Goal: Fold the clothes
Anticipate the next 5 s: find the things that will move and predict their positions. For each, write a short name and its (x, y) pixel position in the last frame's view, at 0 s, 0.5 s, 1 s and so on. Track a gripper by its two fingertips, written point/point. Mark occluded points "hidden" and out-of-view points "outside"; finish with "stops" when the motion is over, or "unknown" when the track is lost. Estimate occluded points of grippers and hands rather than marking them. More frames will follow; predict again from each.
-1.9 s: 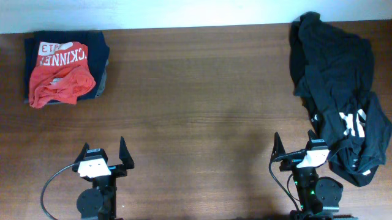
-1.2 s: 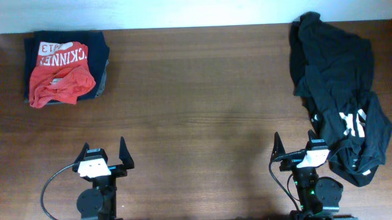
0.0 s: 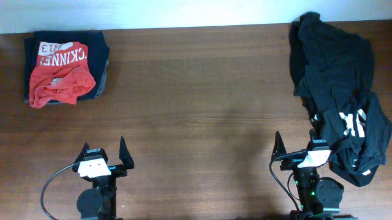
dark green T-shirt with white lettering: (343, 95) (343, 95) (343, 95) (343, 95) (343, 95) (342, 93) (331, 89) (305, 84) (279, 79) (241, 84) (224, 85)
robot's left gripper: (89, 144)/(122, 138) (94, 142)/(127, 139) (95, 107)/(128, 107) (120, 91)/(146, 91) (139, 87)/(164, 91) (148, 86)/(173, 92) (137, 66)/(159, 72) (97, 63)/(131, 67) (85, 71)/(120, 72) (65, 74)/(100, 72) (56, 75)/(92, 71)
robot's right gripper: (278, 131)/(310, 129) (281, 127)/(314, 122) (290, 92)/(327, 87) (287, 75)/(318, 79) (340, 110)/(355, 131) (337, 136)/(342, 144) (344, 103)/(344, 103) (256, 65)/(256, 65) (199, 70)/(199, 70) (154, 76)/(154, 76) (138, 72)/(139, 71)

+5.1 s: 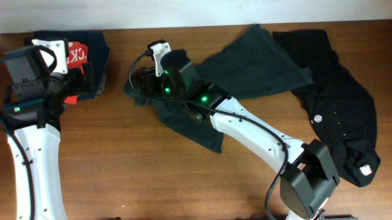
dark green T-shirt with white lettering: (222, 85) (217, 88) (217, 88) (217, 88) (217, 88) (217, 88) (216, 86) (207, 79) (200, 82) (194, 84) (189, 87)
robot's left gripper: (56, 74)/(92, 70) (102, 77)/(135, 82) (191, 118)/(207, 139) (204, 133)/(218, 154) (204, 140)/(219, 155) (209, 143)/(213, 147) (198, 119)/(199, 120) (152, 90)/(153, 90) (143, 74)/(144, 74) stops
robot's right gripper: (135, 77)/(150, 72) (256, 38)/(286, 44) (284, 49)/(313, 57) (282, 53)/(310, 61) (282, 54)/(311, 62) (283, 55)/(312, 63) (283, 56)/(311, 64) (275, 72)/(300, 79) (266, 81)/(288, 87) (253, 100)/(266, 102) (257, 105)/(257, 105)

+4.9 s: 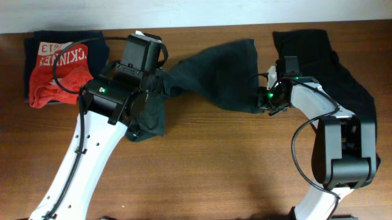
dark green T-shirt with white lettering: (189, 86) (192, 93) (193, 96) (191, 95) (190, 94) (190, 94) (186, 86) (186, 83) (191, 109) (199, 150) (204, 113)
robot's left gripper: (143, 73)/(144, 73) (140, 72)/(141, 73) (137, 71)/(138, 71) (137, 70)/(138, 71) (137, 70)/(138, 71) (137, 70)/(138, 71) (126, 59)/(127, 59) (51, 50)/(53, 49) outside outside (83, 36)/(84, 36)
robot's right gripper: (258, 103)/(258, 103) (274, 105)/(274, 105) (266, 74)/(266, 74) (253, 76)/(276, 81) (263, 89)/(284, 94) (270, 95)/(271, 95) (283, 72)/(284, 72) (358, 50)/(358, 50) outside outside (341, 39)/(341, 39)

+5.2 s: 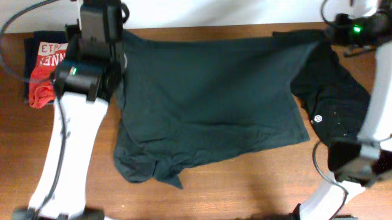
dark green T-shirt with white lettering: (205, 101) (204, 102) (203, 110) (204, 114) stops
robot's left gripper: (87, 23)/(88, 23) (115, 27)/(116, 27) (123, 71)/(124, 71) (128, 86)/(129, 86) (113, 88)/(142, 89) (95, 81)/(132, 76) (124, 130)/(158, 124) (140, 186)/(161, 171) (136, 176)/(148, 166) (142, 171)/(145, 168) (137, 180)/(151, 168)
robot's right gripper: (321, 30)/(321, 30) (293, 34)/(293, 34) (295, 59)/(295, 59) (296, 67)/(296, 67) (287, 73)/(304, 77) (313, 66)/(336, 71) (325, 93)/(351, 100) (304, 98)/(325, 106) stops

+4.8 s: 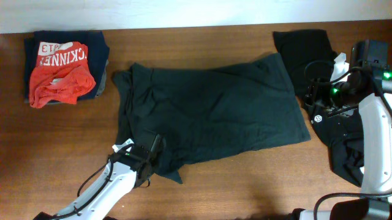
robot's left gripper: (143, 171)/(146, 167) (139, 181)/(151, 170) (143, 159)/(144, 159) (120, 134)/(120, 134) (119, 130)/(119, 130) (119, 130)/(119, 130) (118, 131)/(119, 131) (110, 139)/(111, 139) (106, 138)/(107, 138) (122, 103)/(122, 103) (122, 88)/(134, 81)
robot's right gripper: (302, 97)/(323, 104) (302, 97)/(323, 104) (302, 99)/(322, 106) (289, 122)/(306, 129) (284, 138)/(296, 144) (285, 143)/(300, 149) (292, 148)/(292, 148) (306, 130)/(306, 130) (316, 121)/(317, 121) (299, 93)/(299, 93) (277, 83)/(285, 86)

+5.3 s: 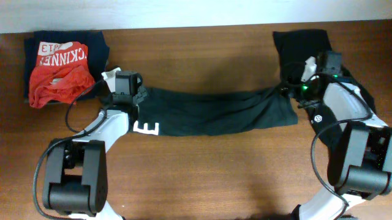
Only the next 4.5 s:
dark green T-shirt with white lettering: (207, 112) (203, 111) (199, 112) (197, 112) (185, 112) (181, 112) (181, 112) (181, 112) (183, 112) (174, 112)
robot's left gripper: (110, 95)/(135, 83) (101, 112)/(127, 100) (86, 110)/(113, 95) (78, 99)/(108, 86) (78, 99)/(108, 87) (78, 99)/(108, 86) (86, 98)/(116, 88) (110, 109)/(136, 106) (132, 114)/(145, 113) (127, 112)/(127, 112)
robot's right gripper: (279, 89)/(298, 96) (281, 110)/(300, 116) (278, 111)/(278, 112) (297, 100)/(297, 100) (220, 104)/(222, 104) (195, 106)/(206, 101) (204, 97)/(221, 91) (237, 88)/(255, 86) (239, 88)/(258, 85) (240, 88)/(258, 86)

